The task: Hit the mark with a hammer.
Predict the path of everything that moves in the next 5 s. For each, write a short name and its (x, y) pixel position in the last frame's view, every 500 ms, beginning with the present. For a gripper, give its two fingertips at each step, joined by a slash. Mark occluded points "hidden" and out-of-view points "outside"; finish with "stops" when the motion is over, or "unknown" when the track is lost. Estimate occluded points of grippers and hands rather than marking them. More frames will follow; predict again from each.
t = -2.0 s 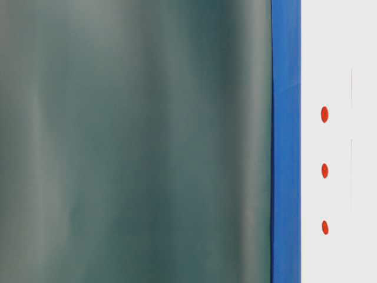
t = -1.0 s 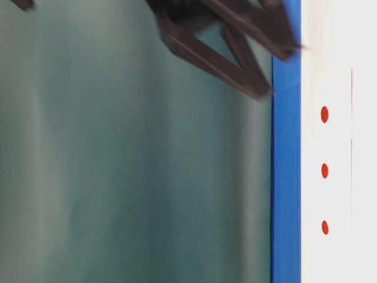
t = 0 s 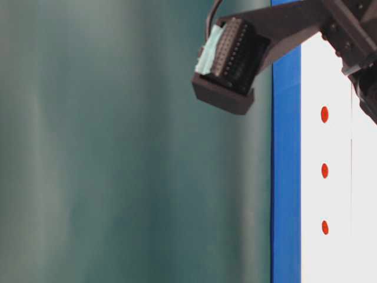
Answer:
wooden mallet: hidden hidden (261, 218) (233, 213) (211, 196) (193, 189) (167, 193) (142, 196) (131, 198) stops
robot's left gripper: outside outside outside outside outside outside outside outside outside outside (133, 258)/(110, 276)
robot's right gripper: outside outside (373, 171)/(366, 171) (217, 160)/(220, 161) (205, 167)/(204, 165) (183, 168)/(179, 167) (141, 177)/(132, 176) (137, 178)/(126, 178) stops

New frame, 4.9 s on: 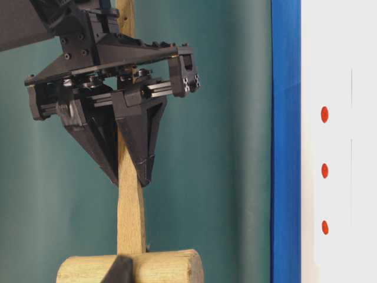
wooden mallet: (131, 198) (131, 198) (135, 201) (139, 207) (146, 219) (141, 224) (141, 224) (142, 224) (145, 222) (157, 207) (168, 191)
robot's left gripper: (131, 267)/outside (132, 254)/(120, 262) (129, 258)/(118, 267) (130, 265)/(119, 275) outside outside outside outside outside outside outside
robot's right gripper: (137, 178)/(126, 178) (137, 178)/(126, 178) (136, 180)/(125, 180) (167, 176)/(100, 179) (155, 157)/(126, 159) (168, 147)/(153, 150) (167, 154)/(164, 154) (167, 154)/(166, 154) (167, 154)/(166, 154) (177, 126)/(176, 126) (186, 93)/(186, 94)

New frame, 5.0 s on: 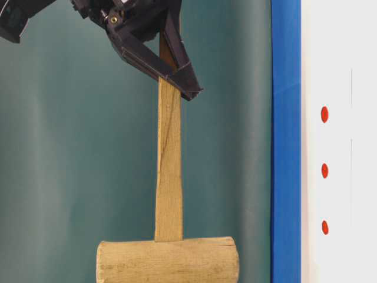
wooden mallet: (168, 190) (168, 173) (244, 169) (249, 162) (185, 136) (220, 127) (245, 116) (193, 93) (245, 80) (245, 78) (183, 87)
robot's right gripper: (186, 93)/(186, 94) (185, 97)/(185, 97) (253, 94)/(252, 93) (269, 90)/(268, 90) (191, 43)/(191, 44) (283, 28)/(282, 28) (248, 28)/(247, 28) outside outside outside outside

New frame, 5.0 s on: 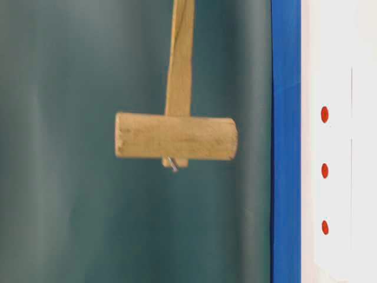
wooden mallet: (178, 87) (183, 148) (188, 190) (188, 191) (187, 192) (186, 192) (186, 192) (188, 193) (199, 194) (172, 193) (181, 192)
robot's left gripper: outside outside outside outside (172, 264)/(182, 282) (171, 241)/(180, 253) (173, 244)/(179, 253) (174, 244)/(180, 253) (179, 246)/(185, 255) (163, 247)/(146, 252) (182, 255)/(142, 252)
robot's right gripper: outside (201, 70)/(201, 71) (202, 97)/(201, 98) (201, 98)/(200, 99) (201, 98)/(200, 99) (199, 98)/(198, 99) (201, 97)/(201, 97) (201, 96)/(199, 98) (190, 100)/(183, 103) (188, 101)/(181, 104) (188, 102)/(179, 106)

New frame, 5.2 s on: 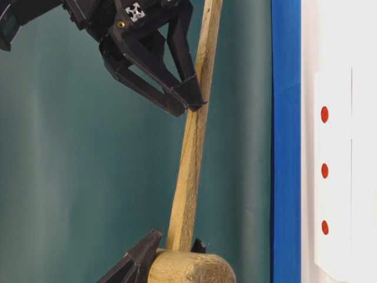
wooden mallet: (187, 192) (184, 192) (183, 192) (189, 192) (193, 175) (196, 159) (197, 153) (221, 167) (287, 181) (372, 191) hidden
robot's left gripper: (183, 257)/(142, 254) (180, 258)/(137, 255) (178, 257)/(135, 254) (198, 257)/(128, 248) outside/(144, 281) outside outside outside outside outside outside
robot's right gripper: (192, 108)/(180, 112) (207, 123)/(197, 125) (209, 120)/(206, 122) (207, 120)/(204, 122) (200, 82)/(198, 84) (193, 64)/(191, 66) (192, 64)/(192, 66) (202, 56)/(202, 59) (270, 63)/(266, 65) (359, 93)/(349, 95) outside

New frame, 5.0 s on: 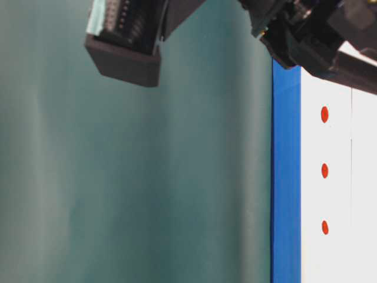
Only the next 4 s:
robot's right gripper: outside outside outside outside (344, 93)/(301, 108) (232, 96)/(222, 93) (161, 26)/(164, 41) outside outside

